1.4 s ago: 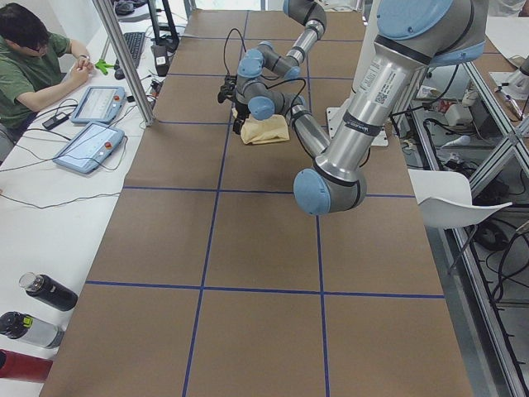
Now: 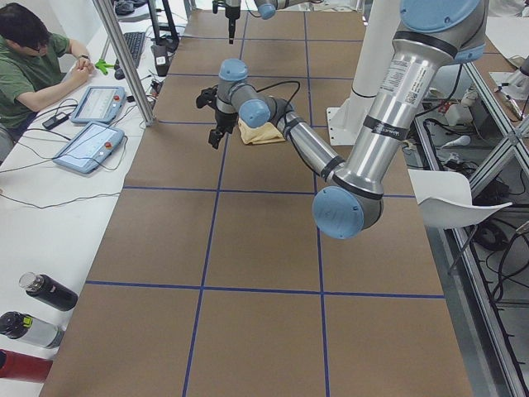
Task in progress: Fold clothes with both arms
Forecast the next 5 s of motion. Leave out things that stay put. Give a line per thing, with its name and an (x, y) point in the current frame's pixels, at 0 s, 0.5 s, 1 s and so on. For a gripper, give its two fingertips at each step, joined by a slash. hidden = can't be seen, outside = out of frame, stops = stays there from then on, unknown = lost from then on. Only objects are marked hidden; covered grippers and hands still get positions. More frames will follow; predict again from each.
robot's left gripper: (215, 148)/(229, 134) (195, 184)/(214, 170) (203, 229)/(221, 210) (214, 249)/(229, 226) (236, 260)/(247, 233) (245, 282)/(254, 254) (247, 279)/(257, 251) (246, 278)/(256, 250) (246, 274)/(256, 247) stops
robot's right gripper: (231, 44)/(231, 35) (252, 14)/(249, 6) (268, 2)/outside stops

